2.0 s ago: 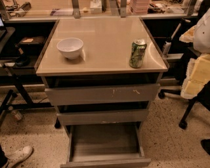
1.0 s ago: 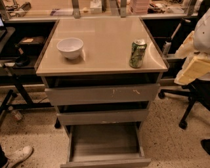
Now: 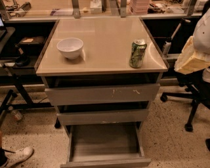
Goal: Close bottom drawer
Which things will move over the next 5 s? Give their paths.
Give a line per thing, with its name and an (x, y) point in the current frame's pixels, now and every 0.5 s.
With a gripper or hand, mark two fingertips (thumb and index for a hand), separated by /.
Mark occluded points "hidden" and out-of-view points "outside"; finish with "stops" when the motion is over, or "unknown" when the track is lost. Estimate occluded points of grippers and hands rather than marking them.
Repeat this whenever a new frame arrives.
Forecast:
black VR controller: hidden (4, 133) hidden hidden hidden (11, 131) hidden hidden (1, 121) (3, 121) hidden
robot gripper with yellow padded fingers: (178, 71)/(176, 66) (173, 94)/(170, 90) (162, 123)/(159, 119) (162, 132)/(159, 127) (157, 143)/(154, 139) (151, 157)/(148, 154) (147, 167)/(145, 167) (147, 167)/(144, 167) outside outside outside
human hand: outside (3, 131)/(12, 127) outside outside (6, 127)/(11, 124) (12, 129)/(22, 125) outside outside (0, 120)/(6, 116) (1, 120)/(10, 116) outside

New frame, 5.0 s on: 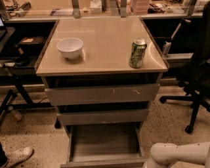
gray wooden drawer: (105, 147) (105, 147) (105, 147) (105, 147) (105, 146) (105, 145) (105, 142) (105, 138) (105, 137) (105, 137) (104, 134)
robot gripper with yellow padded fingers: outside outside outside outside outside (124, 167)/(123, 167) (126, 166)/(123, 163) (126, 161)/(124, 157) (126, 158)/(123, 154) (125, 155)/(123, 151) (125, 151)/(123, 146)
human hand: outside (0, 120)/(1, 117) outside outside (0, 122)/(1, 119) (0, 114)/(1, 111) (0, 107)/(2, 104) outside outside (0, 104)/(0, 101) (0, 98)/(1, 96)

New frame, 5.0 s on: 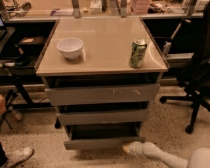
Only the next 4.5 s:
gray wooden drawer: (104, 134) (104, 132) (104, 130) stops
robot gripper with yellow padded fingers: (125, 151)/(123, 146) (123, 146)/(121, 141) (121, 141)/(118, 136) (119, 138)/(116, 134) (117, 137)/(115, 133) (121, 137)/(118, 133) (125, 129)/(123, 125) (128, 129)/(126, 125) (123, 130)/(122, 127) (119, 131)/(118, 129)
human hand: (0, 98)/(1, 96) (0, 92)/(0, 89) (0, 87)/(0, 85) (0, 86)/(0, 84) outside outside outside outside outside outside

